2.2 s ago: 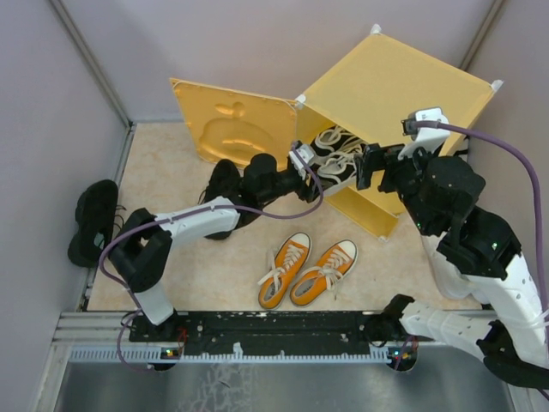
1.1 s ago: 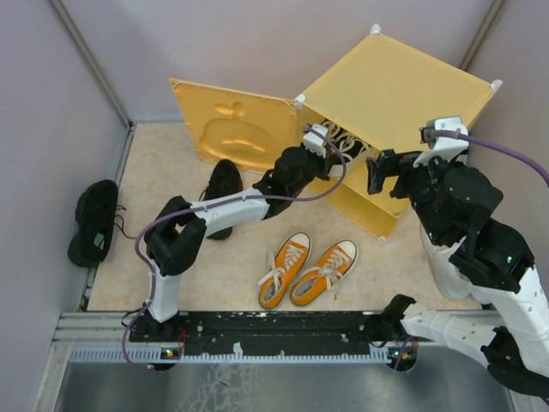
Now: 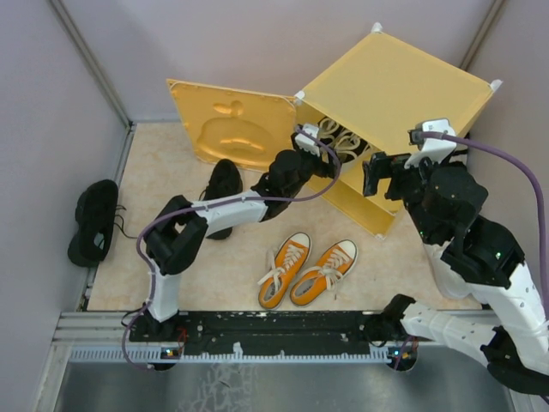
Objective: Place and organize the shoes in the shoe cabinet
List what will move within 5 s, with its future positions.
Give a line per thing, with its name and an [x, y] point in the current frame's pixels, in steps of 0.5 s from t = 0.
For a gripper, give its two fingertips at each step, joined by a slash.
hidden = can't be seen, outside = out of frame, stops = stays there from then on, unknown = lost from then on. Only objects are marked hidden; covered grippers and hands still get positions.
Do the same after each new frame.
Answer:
black sneaker with white sole: [330, 130] [330, 130] [330, 129] [329, 126] [329, 123] [327, 121] stops
black sneaker with white sole: [352, 147] [352, 147] [351, 144] [350, 140] [349, 137] stops
robot's left gripper: [320, 144]/[343, 153] [330, 160]/[330, 160] [341, 171]/[341, 171] [352, 161]/[352, 161] [355, 153]/[355, 153] [328, 148]/[328, 148] [308, 148]/[319, 152] [317, 142]/[327, 146] [294, 155]/[319, 168] [285, 232]/[302, 246] [270, 283]/[287, 293]
robot's right gripper: [365, 161]/[408, 155] [365, 163]/[407, 156] [368, 162]/[411, 156] [371, 161]/[414, 156] [372, 161]/[416, 156] [370, 163]/[414, 158] [370, 163]/[413, 158] [369, 163]/[412, 158] [363, 163]/[405, 157] [346, 165]/[387, 158] [343, 167]/[383, 160]

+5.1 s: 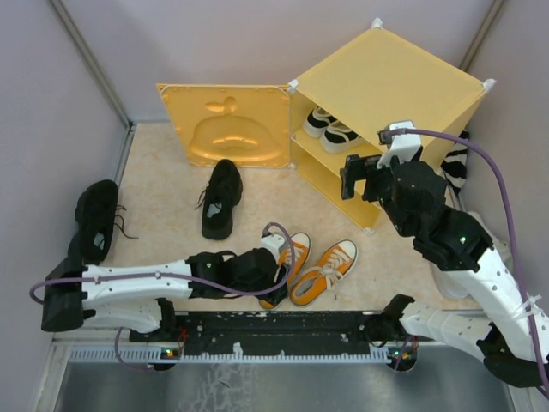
orange sneaker: [285, 270] [289, 265] [294, 258] [308, 256] [310, 258] [310, 258] [310, 258] [310, 258] [310, 257] [310, 256] [306, 226]
orange sneaker: [324, 273] [324, 273] [324, 273] [327, 275] [329, 277] [329, 277] [329, 277] [329, 277] [329, 277] [329, 277] [324, 250]
robot's left gripper: [270, 283]/[287, 293] [276, 278]/[287, 282] [289, 268]/[289, 268] [302, 265]/[302, 265] [301, 259]/[313, 272] [302, 263]/[322, 279] [296, 275]/[317, 290] [297, 279]/[317, 293] [303, 281]/[314, 290] [302, 280]/[314, 290] [307, 280]/[307, 280]
robot's right gripper: [343, 169]/[383, 162] [352, 171]/[393, 165] [352, 174]/[392, 168] [354, 174]/[394, 169] [352, 174]/[392, 168] [350, 176]/[390, 170] [352, 178]/[391, 173] [351, 180]/[390, 175] [354, 183]/[393, 177] [355, 185]/[393, 179] [358, 180]/[398, 175]

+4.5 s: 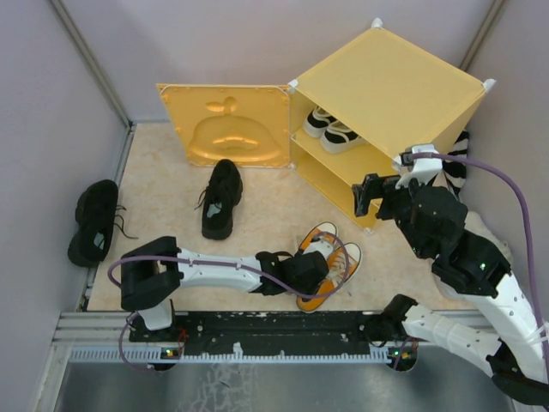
orange sneaker: [310, 257] [306, 226] [302, 195] [321, 180] [340, 165] [355, 158] [364, 162] stops
orange sneaker: [329, 277] [324, 250] [319, 223] [337, 205] [354, 187] [368, 179] [375, 183] stops
robot's left gripper: [302, 280]/[314, 290] [307, 280]/[307, 280] [293, 232]/[293, 232] [316, 182]/[316, 182] [339, 171]/[339, 171] [357, 176]/[357, 176] [362, 172]/[367, 177] [357, 132]/[375, 153] [329, 160]/[333, 164] [335, 176]/[337, 178] [337, 177]/[339, 179]
robot's right gripper: [355, 184]/[393, 179] [358, 181]/[398, 176] [389, 153]/[433, 148] [380, 151]/[424, 143] [383, 152]/[427, 144] [390, 155]/[435, 148] [391, 158]/[435, 152] [384, 159]/[427, 153] stops

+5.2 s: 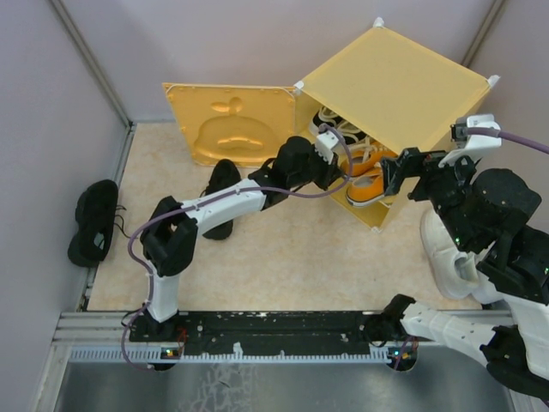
orange sneaker: [370, 159] [372, 157] [375, 156] [377, 155] [379, 154] stops
orange sneaker: [377, 185] [377, 185] [377, 185] [378, 183] [381, 180] [385, 177] stops
robot's left gripper: [342, 172]/[343, 173] [349, 165]/[351, 166] [326, 164]/[336, 174] [330, 195]/[334, 202] [352, 202]/[356, 209] [365, 187]/[369, 192] [361, 193]/[366, 200] [337, 185]/[348, 199] [349, 160]/[354, 165] [360, 166]/[361, 168] [365, 167]/[366, 167]
robot's right gripper: [383, 157]/[428, 152] [384, 156]/[429, 152] [380, 156]/[425, 151] [378, 157]/[423, 151] [378, 157]/[422, 152] [380, 158]/[424, 153] [377, 159]/[421, 153] [372, 158]/[416, 153] [363, 157]/[406, 151] stops

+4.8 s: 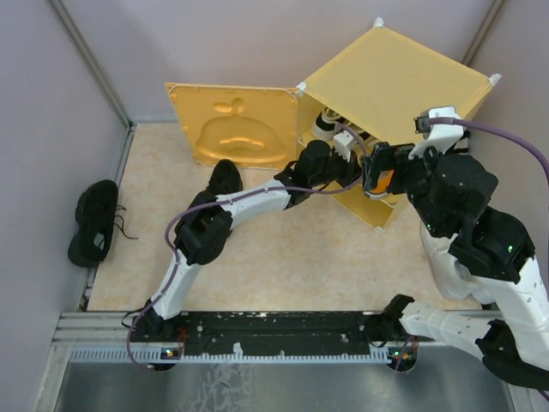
robot's left gripper: [367, 173]/[368, 173] [356, 155]/[357, 156] [339, 162]/[348, 168] [351, 181]/[358, 189] [365, 194]/[371, 200] [374, 183]/[380, 189] [365, 184]/[376, 196] [318, 182]/[337, 201] [208, 205]/[233, 204] [196, 209]/[221, 205] [128, 203]/[154, 187]
robot's right gripper: [363, 155]/[406, 149] [367, 155]/[411, 149] [364, 156]/[408, 149] [361, 157]/[403, 150] [364, 158]/[407, 151] [365, 158]/[407, 151] [364, 160]/[406, 153] [352, 160]/[394, 151] [333, 165]/[371, 154] [331, 165]/[368, 154] [317, 170]/[353, 157]

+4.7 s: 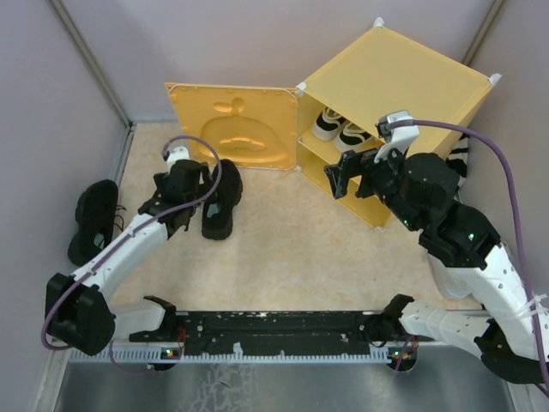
all-black lace-up shoe: [93, 223] [93, 223] [93, 223] [93, 223] [94, 223] [103, 212] [150, 194] [212, 200] [264, 214] [293, 211] [304, 205]
robot's left gripper: [177, 194]/[205, 186] [106, 224]/[130, 208] [89, 233]/[112, 218] [84, 234]/[107, 222] [85, 228]/[108, 220] [99, 220]/[100, 220] [150, 175]/[151, 175] [194, 205]/[195, 205] [261, 220]/[261, 220] [298, 202]/[299, 202] [298, 204]/[299, 204]
robot's right gripper: [328, 166]/[365, 154] [312, 179]/[345, 165] [323, 187]/[355, 173] [331, 188]/[363, 174] [327, 186]/[360, 173] [328, 185]/[361, 172] [327, 178]/[362, 165] [332, 165]/[370, 152] [334, 162]/[373, 151] [347, 156]/[388, 144] [356, 157]/[399, 147]

